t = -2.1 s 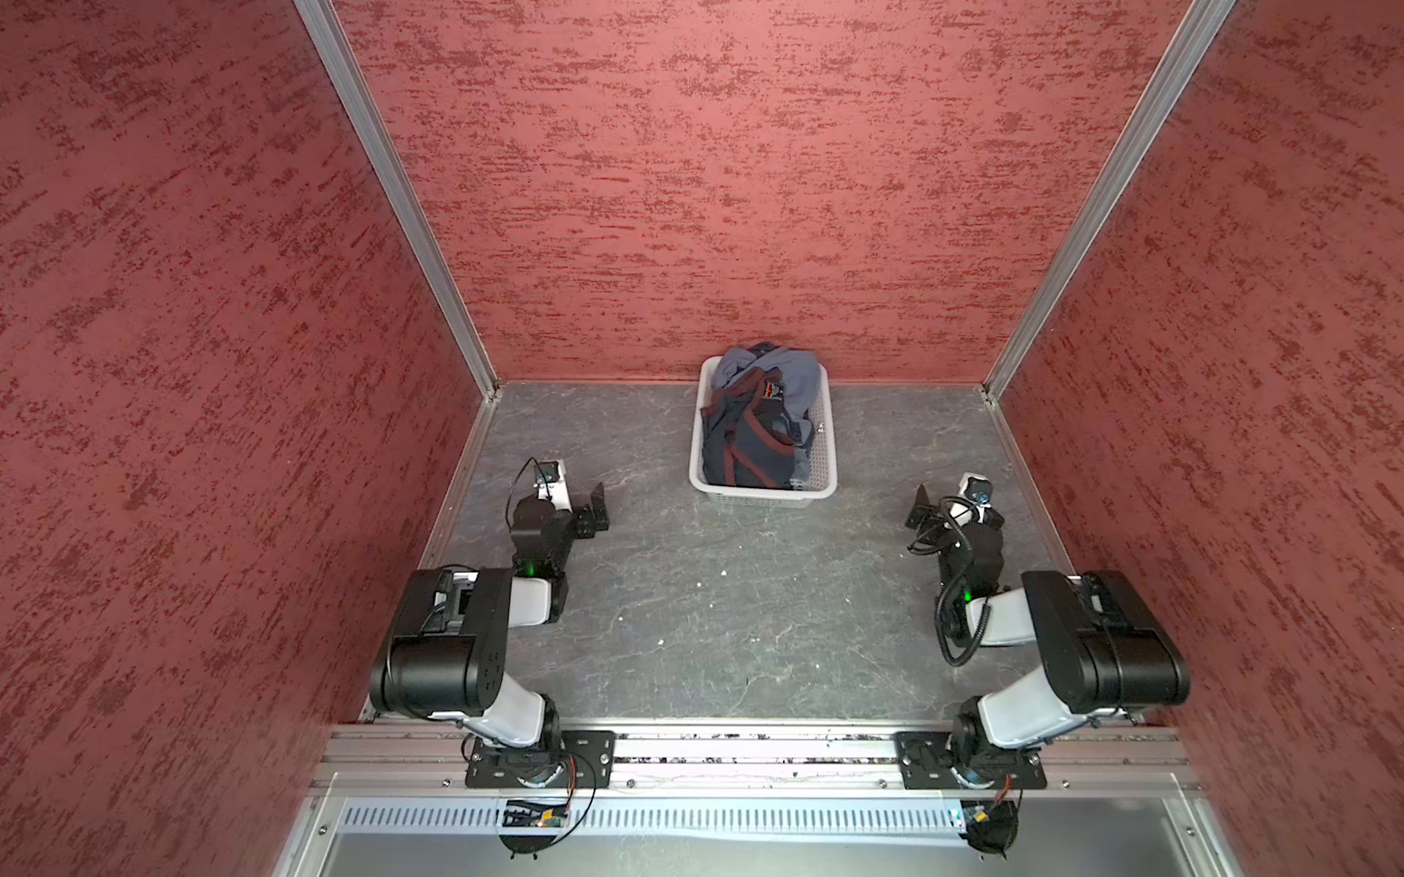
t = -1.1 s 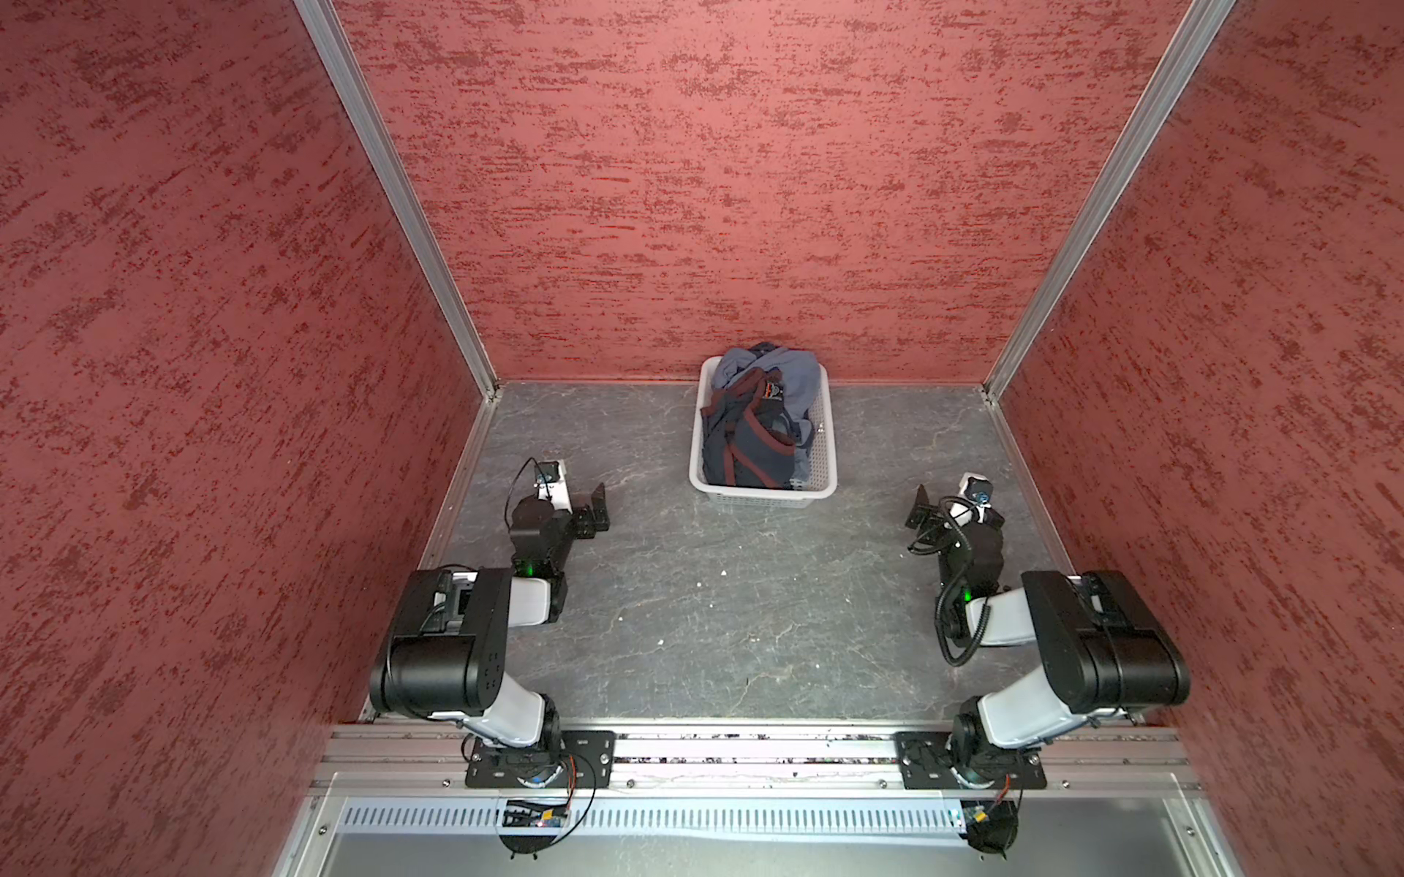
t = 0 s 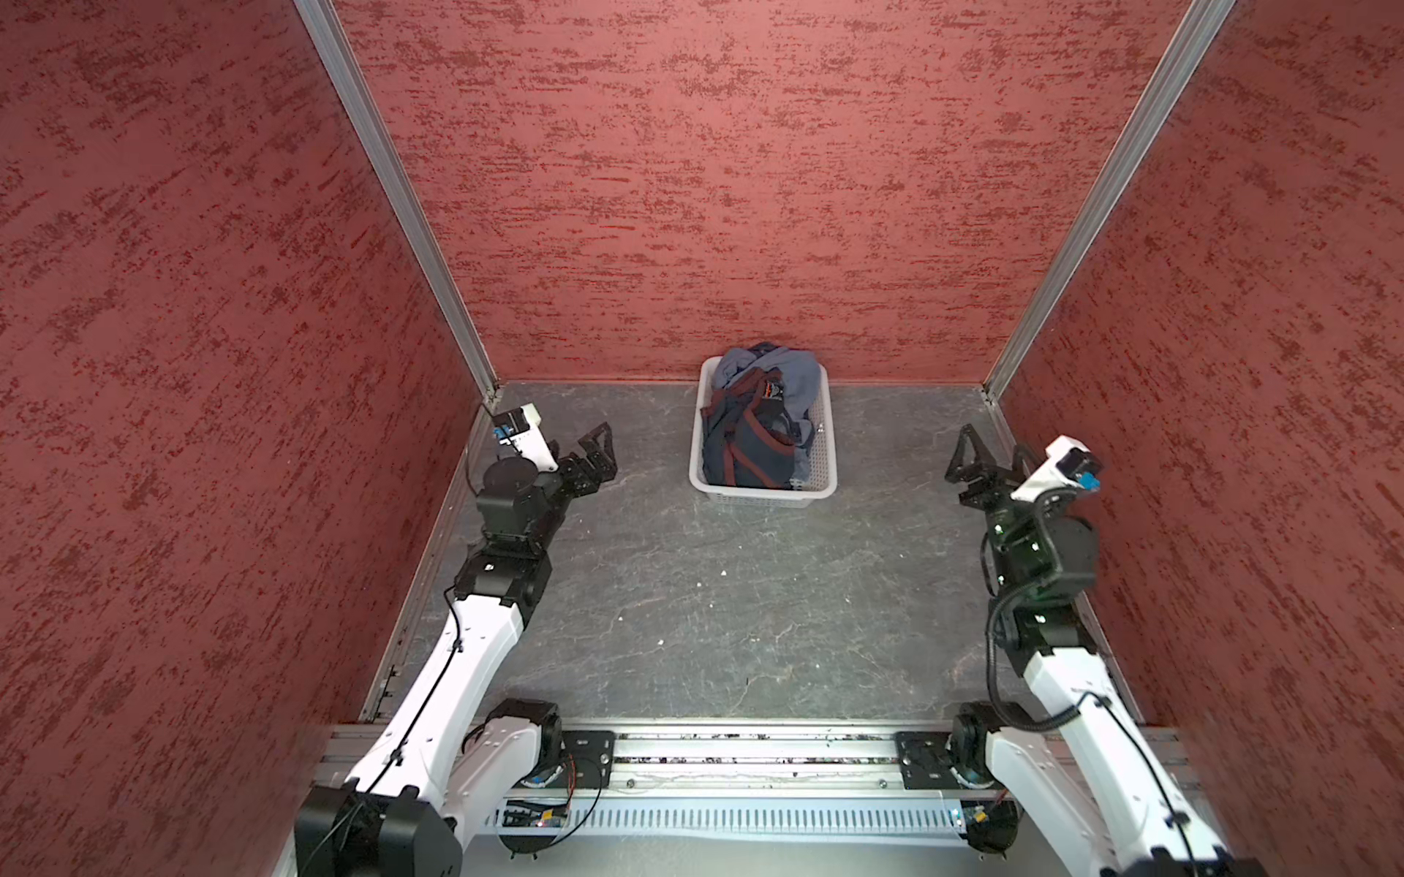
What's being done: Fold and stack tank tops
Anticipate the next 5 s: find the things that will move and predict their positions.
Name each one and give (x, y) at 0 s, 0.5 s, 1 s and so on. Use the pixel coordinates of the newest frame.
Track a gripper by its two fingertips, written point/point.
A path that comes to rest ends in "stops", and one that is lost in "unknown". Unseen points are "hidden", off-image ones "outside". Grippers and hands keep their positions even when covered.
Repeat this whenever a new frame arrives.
white plastic basket: (763, 430) (763, 430) (760, 430) (750, 430) (621, 436) (568, 442) (557, 443) stops
navy tank top with red trim: (748, 432) (748, 432) (744, 433) (735, 434) (608, 438) (560, 442) (552, 426) (583, 410) (680, 407) (725, 436) (695, 486)
grey-blue garment: (774, 406) (774, 406) (772, 406) (766, 406) (636, 408) (583, 413) (573, 414) (570, 413) (563, 412) stops
robot's left gripper: (558, 443)/(607, 428) (675, 444)/(722, 436) (727, 431)/(775, 427) (715, 446)/(724, 446) (595, 461)/(599, 460) (537, 459)/(541, 458) (513, 385)/(518, 383) (533, 341)/(538, 340) (678, 298)/(683, 298) (676, 415)/(681, 415) (622, 454)/(626, 453)
robot's right gripper: (964, 428)/(1013, 445) (922, 455)/(958, 478) (903, 471)/(938, 496) (901, 474)/(935, 500) (897, 478)/(931, 505) stops

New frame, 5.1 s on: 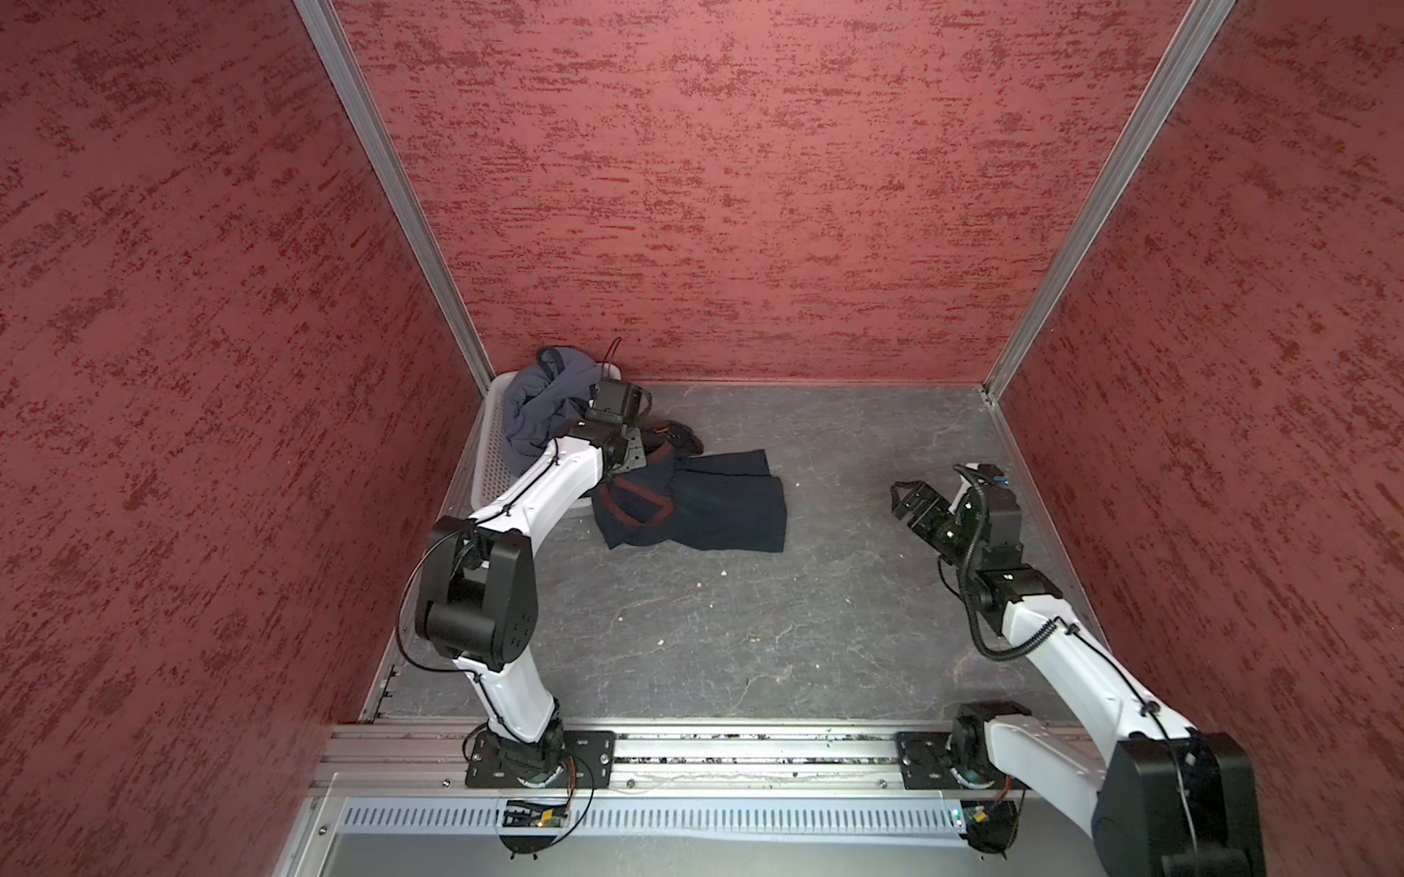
navy tank top with red trim: (689, 496) (692, 492) (785, 494) (804, 517) (791, 546) (790, 548) (789, 546) (784, 531) stops
robot's left gripper: (612, 455)/(616, 454) (654, 434)/(658, 433) (794, 417)/(799, 418) (677, 497)/(720, 491) (695, 502)/(738, 505) (705, 516)/(714, 516) (703, 493)/(704, 493) (585, 415)/(586, 415) (630, 465)/(631, 465) stops
robot's right gripper: (893, 486)/(928, 514) (892, 489)/(928, 517) (895, 487)/(932, 515) (885, 498)/(924, 525) (864, 511)/(904, 535) (853, 550)/(894, 572) (878, 555)/(880, 556) (965, 453)/(966, 453) (901, 473)/(943, 490) (926, 537)/(957, 556) (921, 544)/(941, 557)

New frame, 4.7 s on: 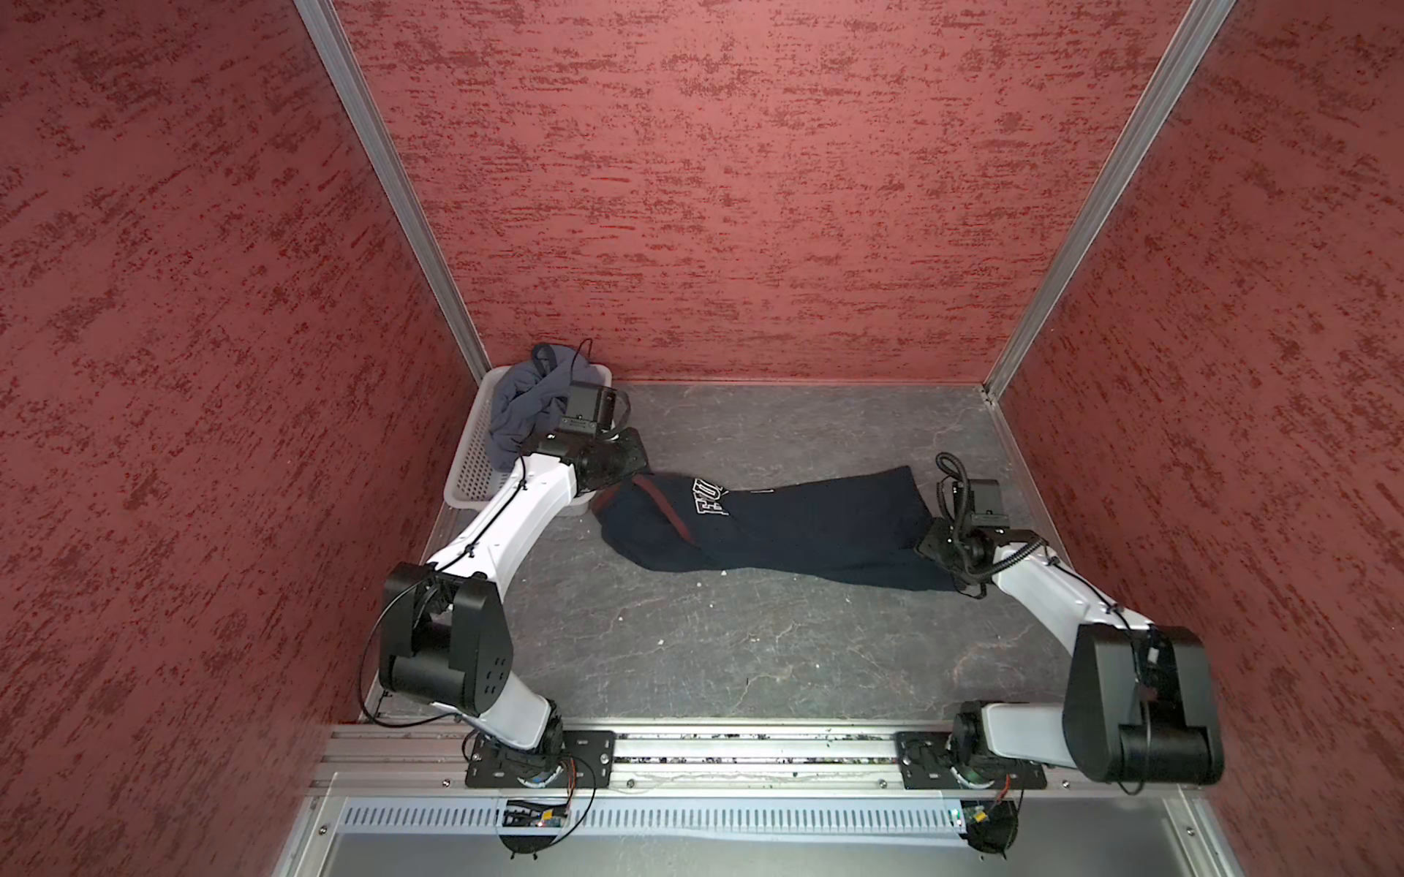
navy tank top with red trim: (779, 526) (790, 525) (801, 523) (793, 537) (761, 572) stops
robot's left gripper: (636, 461)/(636, 460) (636, 462)/(636, 461) (619, 444)/(619, 444) (597, 421)/(598, 420) (649, 488)/(686, 479) (691, 555)/(728, 551) (716, 555)/(744, 548) (740, 514)/(755, 510) (721, 522)/(743, 518) (731, 554)/(749, 551) (760, 522)/(775, 520)
robot's right gripper: (922, 542)/(948, 559) (926, 546)/(935, 552) (991, 497)/(992, 497) (1053, 472)/(1054, 473) (945, 510)/(945, 510) stops

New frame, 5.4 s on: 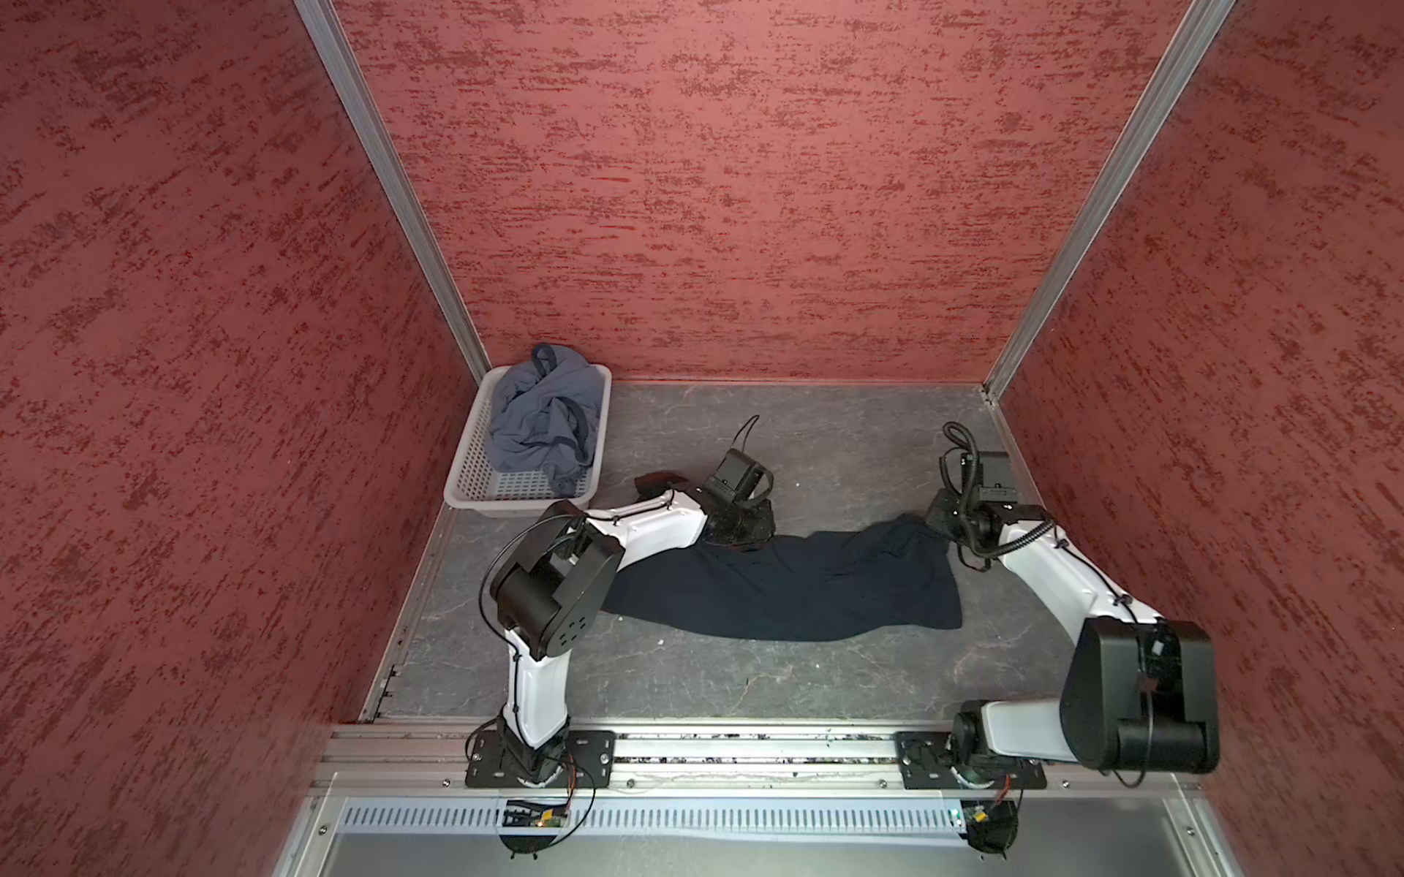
robot's left gripper: (761, 531)/(774, 529) (755, 529)/(756, 529) (711, 473)/(712, 473) (724, 469)/(724, 468) (710, 483)/(731, 476) (711, 484)/(730, 479) (724, 489)/(733, 487) (722, 475)/(724, 474) stops
robot's right gripper: (943, 518)/(944, 519) (945, 519)/(946, 519) (946, 505)/(946, 505) (937, 494)/(938, 494) (932, 488)/(951, 500) (931, 499)/(949, 511) (932, 498)/(948, 508) (925, 477)/(940, 487) (924, 482)/(940, 495) (907, 487)/(919, 497) (910, 490)/(913, 492)

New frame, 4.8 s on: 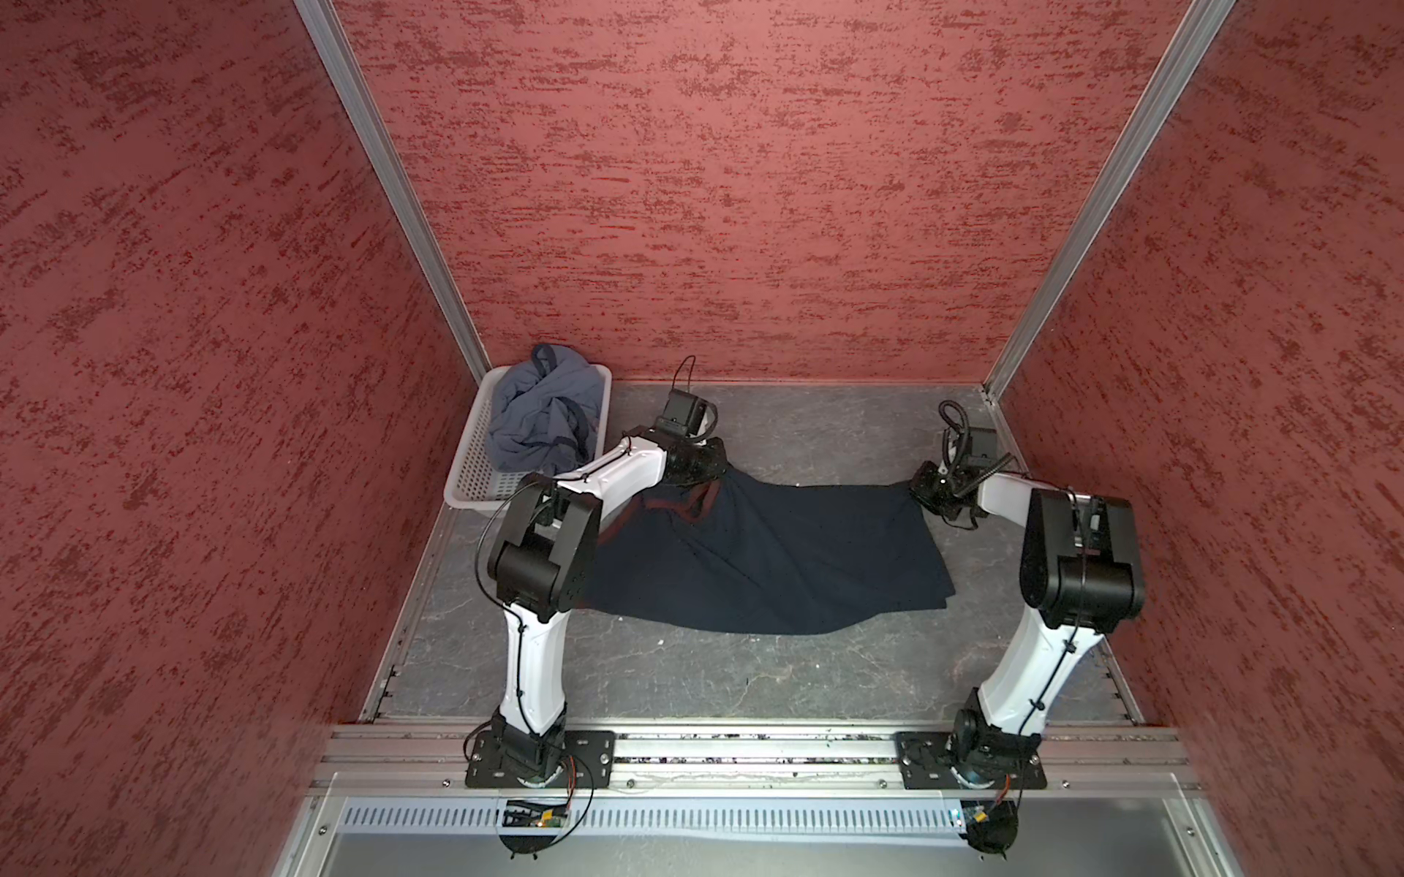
navy tank top with red trim: (761, 553) (761, 548) (755, 506) (792, 493) (816, 540) (812, 585) (805, 577) stops
robot's left gripper: (720, 469)/(723, 468) (713, 468)/(715, 467) (691, 422)/(694, 422) (630, 396)/(633, 397) (672, 380)/(676, 381) (753, 451)/(756, 451) (752, 436)/(774, 432) (660, 439)/(697, 434) (649, 474)/(673, 473) (648, 478)/(661, 478) (632, 472)/(634, 472)
robot's right gripper: (906, 488)/(913, 493) (926, 484)/(927, 485) (971, 439)/(972, 440) (1061, 391)/(1063, 391) (1101, 376)/(1102, 377) (984, 443)/(985, 444) (956, 428)/(980, 442) (943, 453)/(980, 475) (914, 501)/(950, 522) (912, 507)/(948, 528) (917, 531)/(954, 553)

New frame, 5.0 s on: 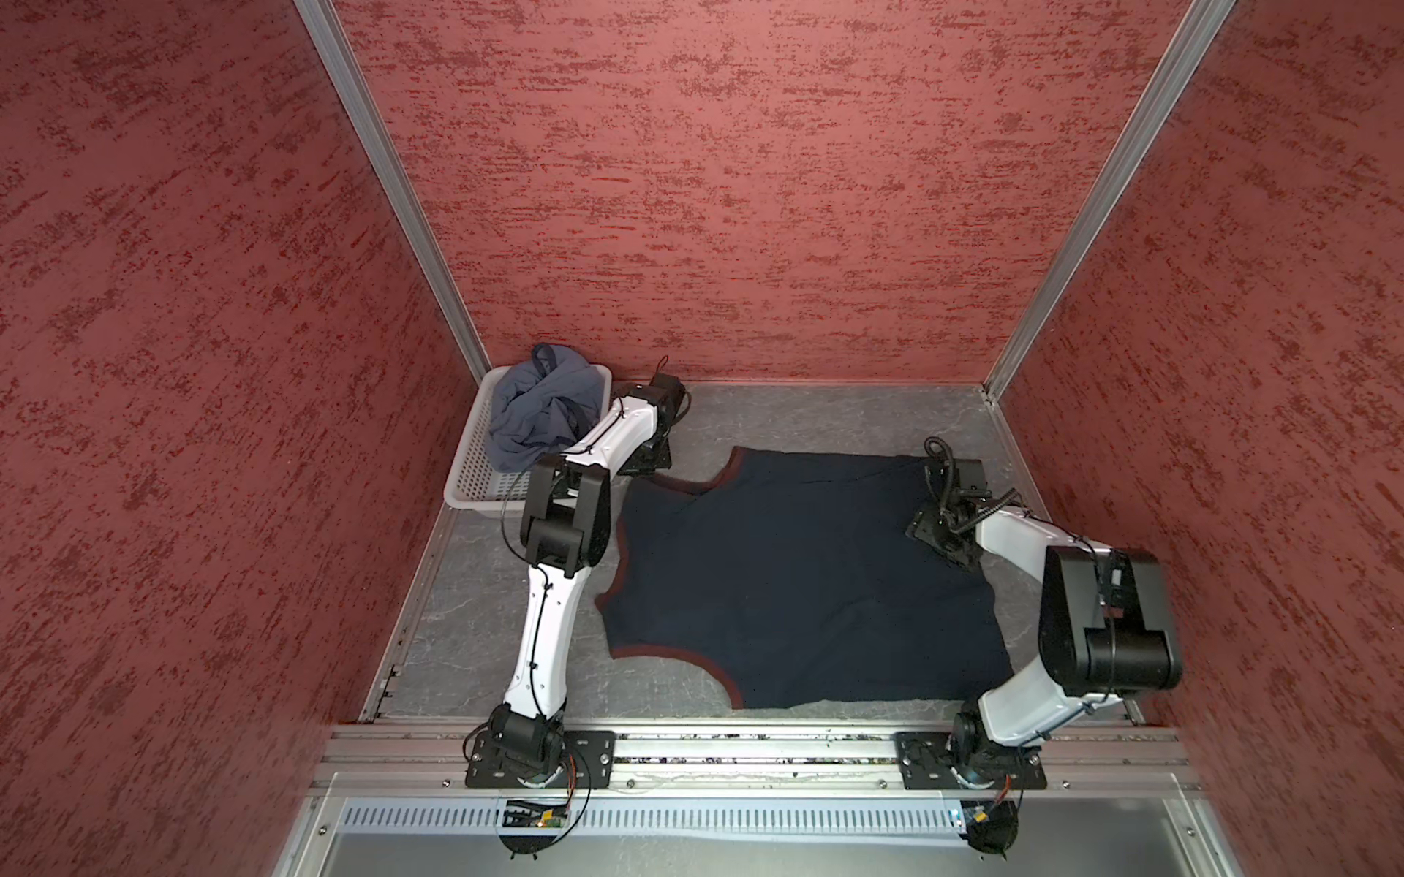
navy tank top with red trim: (801, 577) (798, 572) (798, 572) (801, 559) (806, 532) (807, 522) (807, 522) (810, 520) stops
robot's left gripper: (632, 472)/(634, 472) (617, 459)/(635, 458) (674, 472)/(709, 471) (726, 492)/(759, 490) (724, 447)/(758, 441) (689, 455)/(736, 447) (617, 599)/(655, 584) (643, 595)/(655, 590) (660, 520)/(663, 519) (663, 539)/(666, 538) (669, 542)/(673, 540)
robot's right gripper: (917, 531)/(954, 553) (927, 533)/(965, 556) (920, 504)/(960, 528) (898, 496)/(936, 517) (898, 447)/(933, 467) (918, 454)/(958, 479) (917, 536)/(956, 565) (913, 553)/(951, 583) (939, 563)/(976, 592) (994, 589)/(1024, 624) (1006, 608)/(1008, 610)

